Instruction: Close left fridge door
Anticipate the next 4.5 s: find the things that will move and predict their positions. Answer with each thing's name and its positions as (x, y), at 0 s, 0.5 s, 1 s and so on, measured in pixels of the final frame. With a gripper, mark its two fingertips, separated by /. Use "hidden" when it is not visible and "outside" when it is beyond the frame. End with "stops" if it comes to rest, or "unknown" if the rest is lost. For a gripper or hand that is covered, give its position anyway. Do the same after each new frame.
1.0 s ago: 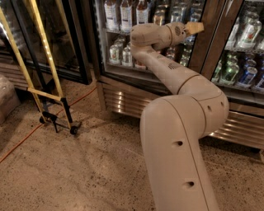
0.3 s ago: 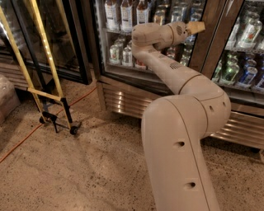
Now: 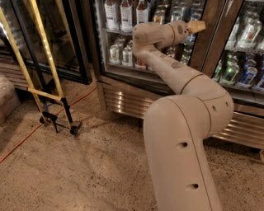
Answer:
steel-framed glass fridge door: (153, 45) (153, 44) (155, 44) (156, 47) (158, 51) stops
robot gripper: (205, 24)/(204, 27) (206, 23)/(205, 26) (207, 21)/(207, 24) (212, 20)/(211, 23) (216, 18)/(215, 21) (215, 19)/(214, 22) (213, 22)/(212, 25) (213, 24)/(212, 27) (213, 25)/(212, 29) (213, 26)/(212, 30)

